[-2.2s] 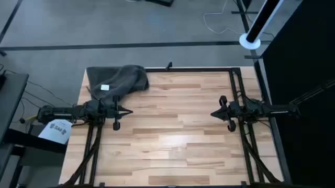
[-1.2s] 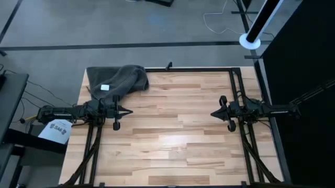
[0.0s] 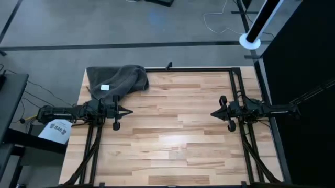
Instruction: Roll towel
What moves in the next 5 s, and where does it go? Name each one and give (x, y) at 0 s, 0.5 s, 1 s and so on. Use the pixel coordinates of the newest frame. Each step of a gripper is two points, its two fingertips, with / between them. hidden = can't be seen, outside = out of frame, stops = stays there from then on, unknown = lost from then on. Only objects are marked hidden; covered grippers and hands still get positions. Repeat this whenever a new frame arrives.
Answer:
right gripper: (210, 114)/(210, 115) (210, 114)/(210, 115) (210, 114)/(210, 115) (210, 111)/(210, 112) (223, 104)/(223, 105) (234, 89)/(234, 91) (206, 65)/(206, 67) (169, 63)/(168, 65) (149, 75)/(148, 80) (138, 83)/(137, 90) (134, 84)/(134, 89)

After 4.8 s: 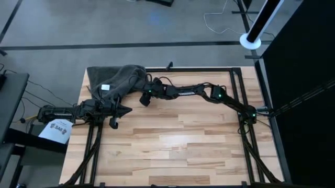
dark gray towel: (115, 84) (117, 85) (148, 95) (167, 109) (167, 109) (167, 109) (167, 109) (167, 109) (167, 109) (168, 110) (170, 111)
left gripper: (132, 109)/(132, 110) (132, 109)/(132, 110) (131, 110)/(131, 111) (133, 111)/(133, 112) (133, 111)/(133, 112) (133, 111)/(133, 112) (135, 111)/(135, 112) (137, 113)/(136, 115) (141, 112)/(139, 116) (147, 108)/(144, 114) (152, 106)/(149, 111)
right gripper: (134, 83)/(133, 90) (135, 85)/(134, 87) (163, 107)/(163, 109) (181, 136)/(182, 139) (185, 134)/(187, 138) (193, 129)/(195, 135) (194, 120)/(196, 127) (188, 105)/(190, 111) (184, 100)/(187, 106) (184, 102)/(187, 107) (184, 105)/(188, 109)

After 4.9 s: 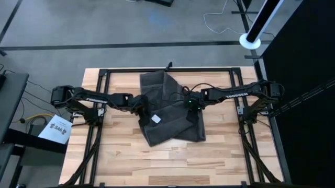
dark gray towel: (170, 111) (170, 112) (170, 112) (170, 112) (170, 112) (170, 112) (170, 112) (169, 113) (169, 115) (169, 116) (168, 118)
left gripper: (152, 106)/(149, 111) (151, 108)/(150, 110) (154, 109)/(153, 111) (156, 111)/(155, 114) (157, 114)/(156, 116) (157, 118)/(156, 120) (156, 122)/(155, 124) (155, 127)/(154, 129) (151, 136)/(150, 138) (146, 145)/(145, 147) (145, 150)/(144, 152)
right gripper: (184, 105)/(188, 109) (185, 103)/(189, 107) (185, 108)/(189, 112) (184, 109)/(188, 113) (183, 109)/(187, 113) (180, 107)/(185, 111) (178, 105)/(182, 109) (177, 104)/(181, 108) (180, 107)/(185, 110) (183, 109)/(188, 113) (174, 117)/(177, 119)

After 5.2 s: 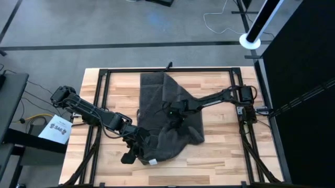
dark gray towel: (168, 119) (173, 107) (181, 125) (181, 125) (181, 126) (180, 118) (177, 105) (170, 74) (171, 49) (170, 75) (171, 103)
left gripper: (145, 151)/(144, 154) (147, 130)/(146, 132) (140, 133)/(139, 135) (142, 136)/(141, 138) (144, 139)/(143, 141) (143, 125)/(142, 127) (140, 98)/(139, 100) (132, 37)/(132, 39) (134, 11)/(133, 13) (134, 53)/(133, 55) (124, 87)/(123, 89)
right gripper: (171, 120)/(172, 122) (185, 110)/(187, 111) (189, 123)/(191, 125) (186, 124)/(188, 126) (183, 125)/(185, 127) (198, 118)/(199, 120) (213, 100)/(214, 102) (211, 43)/(211, 45) (208, 9)/(209, 12) (199, 57)/(200, 59) (216, 91)/(217, 93)

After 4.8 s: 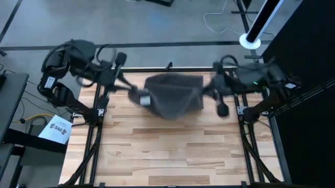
dark gray towel: (171, 95) (171, 116) (165, 79) (170, 88) (175, 97) (180, 105) (181, 119) (183, 125) (183, 119) (182, 109) (183, 107)
left gripper: (135, 88)/(133, 90) (109, 85)/(108, 88) (129, 0)/(128, 2) (134, 46)/(133, 48) (139, 92)/(138, 94) (144, 138)/(143, 140) (146, 164)/(145, 166) (146, 165)/(145, 167) (152, 129)/(151, 131) (153, 86)/(152, 87) (156, 83)/(155, 85)
right gripper: (200, 90)/(201, 92) (240, 92)/(241, 95) (202, 17)/(201, 19) (199, 54)/(199, 56) (196, 92)/(196, 94) (194, 129)/(194, 131) (210, 158)/(210, 160) (212, 162)/(212, 164) (203, 128)/(204, 130) (202, 86)/(203, 88) (202, 83)/(203, 85)

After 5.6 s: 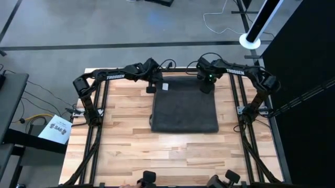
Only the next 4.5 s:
left gripper: (160, 80)/(158, 82) (161, 77)/(156, 80) (163, 85)/(158, 87) (167, 98)/(164, 101) (168, 101)/(166, 103) (168, 100)/(166, 103) (170, 99)/(168, 101) (170, 98)/(168, 100) (171, 98)/(169, 100) (172, 91)/(170, 93)
right gripper: (202, 80)/(203, 81) (200, 78)/(205, 80) (201, 77)/(206, 79) (206, 75)/(211, 78) (207, 76)/(212, 79) (209, 76)/(212, 78) (210, 75)/(212, 77) (210, 75)/(212, 77) (204, 85)/(209, 88) (204, 113)/(208, 117)

